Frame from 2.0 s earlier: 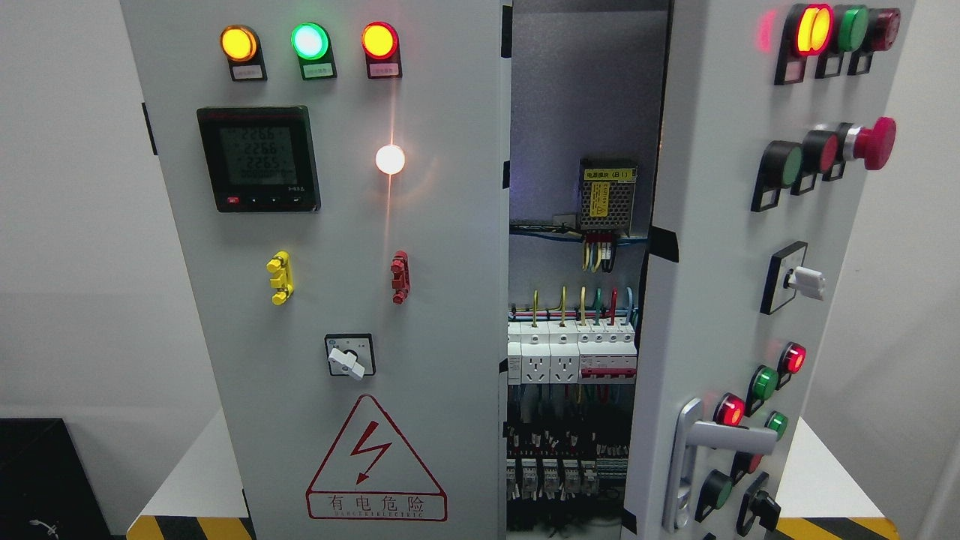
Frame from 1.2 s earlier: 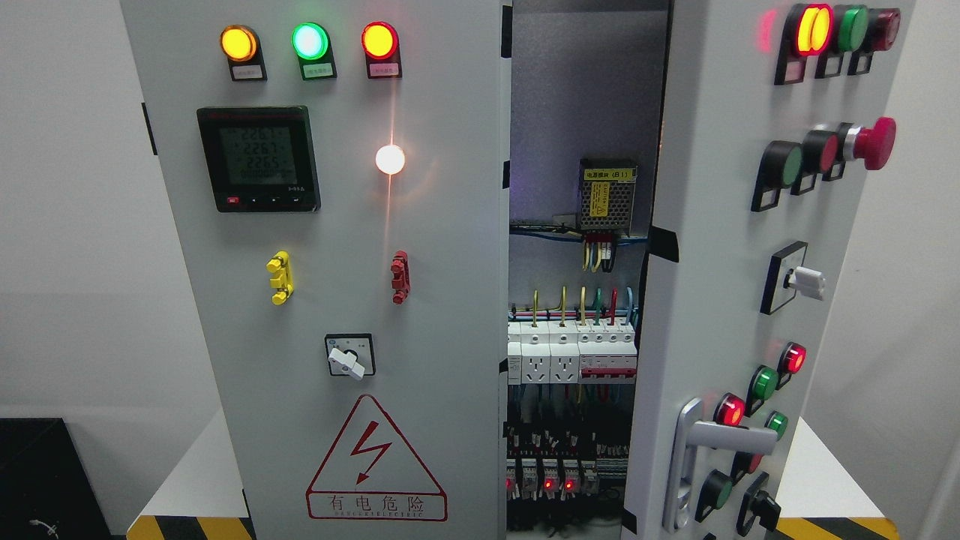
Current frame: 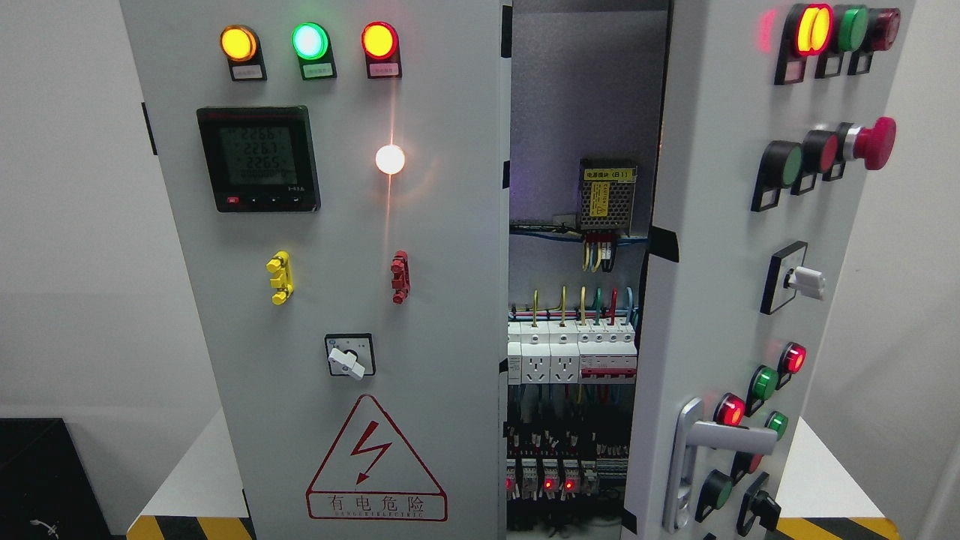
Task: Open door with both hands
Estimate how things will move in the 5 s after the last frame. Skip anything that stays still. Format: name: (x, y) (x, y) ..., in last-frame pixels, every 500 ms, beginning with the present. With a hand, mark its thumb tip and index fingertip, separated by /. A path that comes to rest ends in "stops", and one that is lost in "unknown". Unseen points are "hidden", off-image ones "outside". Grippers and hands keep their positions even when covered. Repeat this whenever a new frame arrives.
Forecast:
left robot hand: outside outside outside outside outside outside (371, 341)/(493, 319) (406, 278)/(537, 282) (479, 260)/(604, 288) (538, 262)/(645, 297) (569, 270)/(669, 307)

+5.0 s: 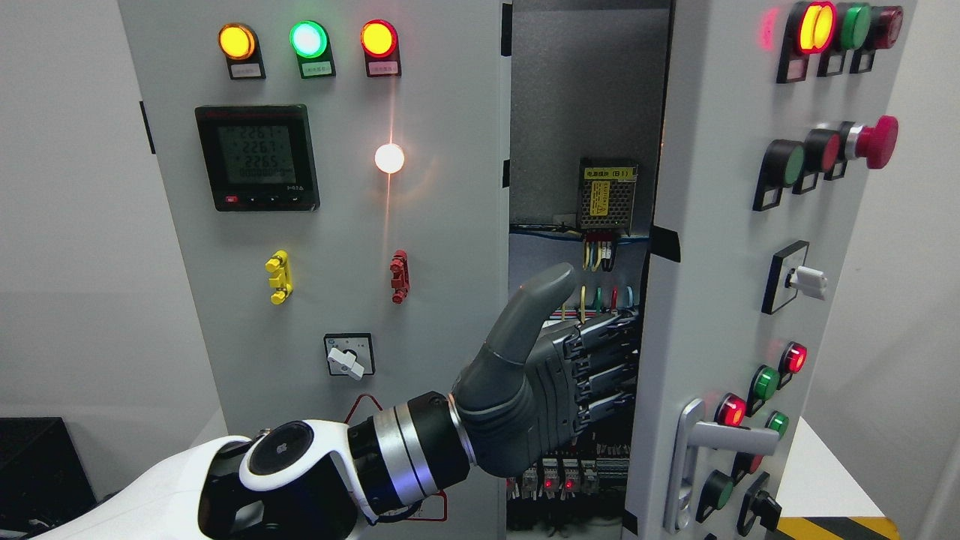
grey cabinet door with handle and buttons: (753, 261) (775, 258) (814, 258) (862, 267) (888, 282) (892, 288) (893, 292) (891, 298) stops
left robot hand: (570, 270)/(669, 307) (601, 277)/(699, 318) (661, 297)/(753, 339) (726, 307)/(824, 357) (796, 319)/(922, 376) (871, 314)/(958, 375) (950, 316)/(958, 381) (958, 322)/(958, 398) (958, 345)/(958, 423) (958, 357)/(958, 433) (958, 338)/(958, 408)

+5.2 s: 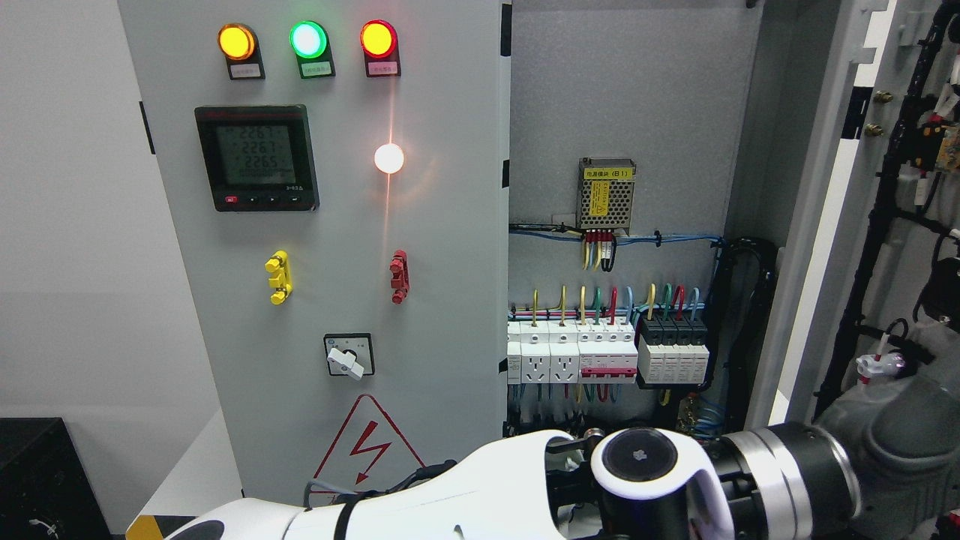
left robot hand: (958, 330)/(958, 397) (820, 336)/(878, 392) (680, 342)/(797, 387) (554, 455)/(649, 484) outside outside outside outside outside outside outside

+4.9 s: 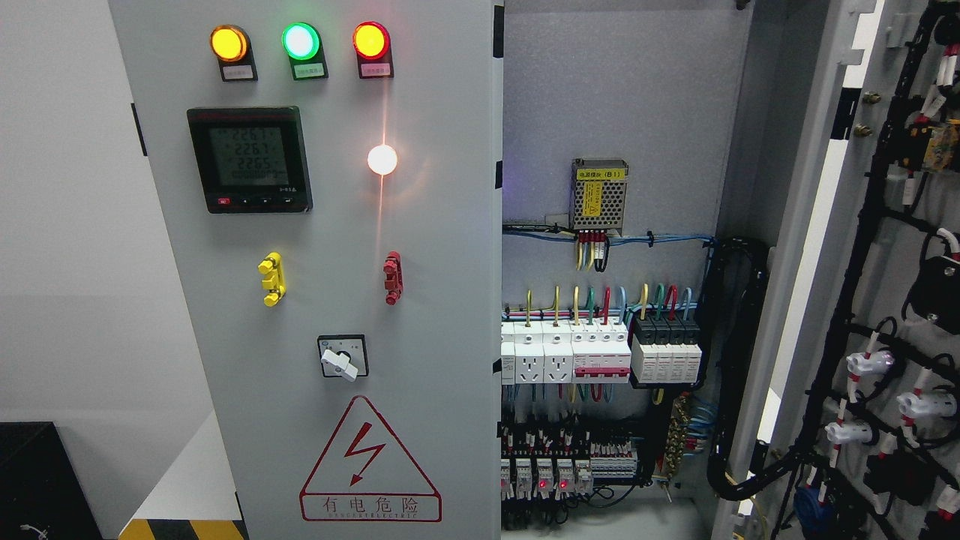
right robot hand: outside outside outside outside outside outside (624, 538)/(595, 457) (601, 469)/(574, 398) (579, 401)/(553, 345) (561, 358)/(536, 322) (549, 320)/(523, 302)

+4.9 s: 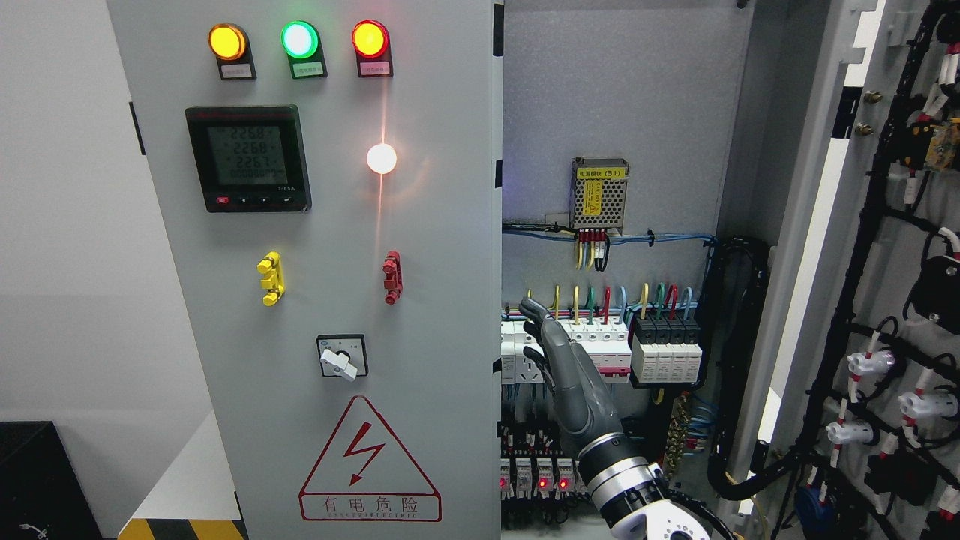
right robot hand: (546, 322)/(522, 303) (562, 309)/(528, 296) (567, 307)/(528, 297) (563, 307)/(521, 297) (558, 306)/(513, 297) (548, 306)/(497, 297) (552, 299)/(504, 294) (548, 301)/(495, 297) (545, 300)/(489, 296) (542, 301)/(483, 297) (540, 299)/(481, 296)

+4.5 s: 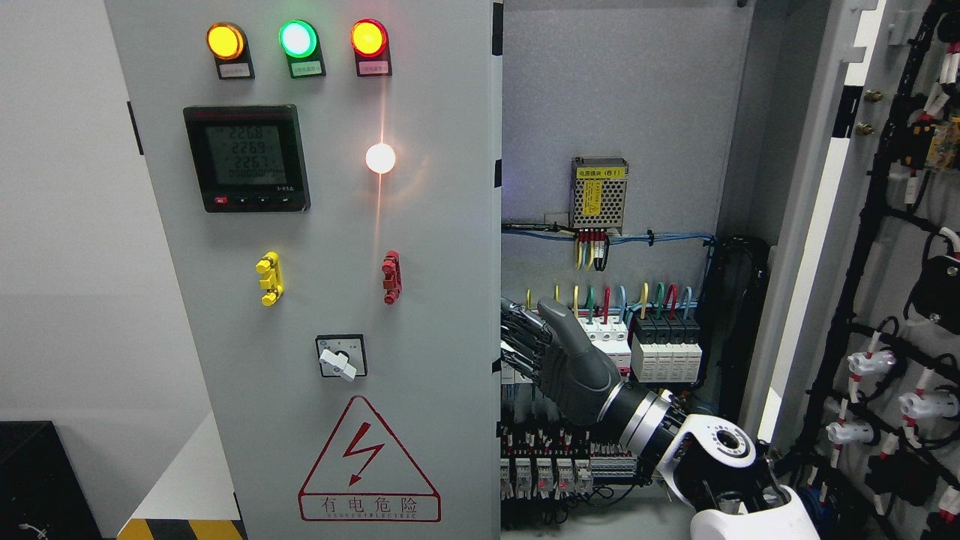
grey cabinet door with meter and warning sign: (334, 256) (334, 256) (334, 256) (334, 256) (333, 256) (321, 256) (282, 255) (202, 252) (157, 250) (146, 249) (145, 249)
right robot hand: (542, 301)/(483, 297) (540, 299)/(481, 296) (539, 296)/(479, 296) (539, 295)/(478, 295) (541, 294)/(476, 295) (542, 295)/(474, 296) (543, 301)/(470, 302) (546, 322)/(467, 324) (511, 377)/(428, 377) (455, 439)/(364, 442) outside

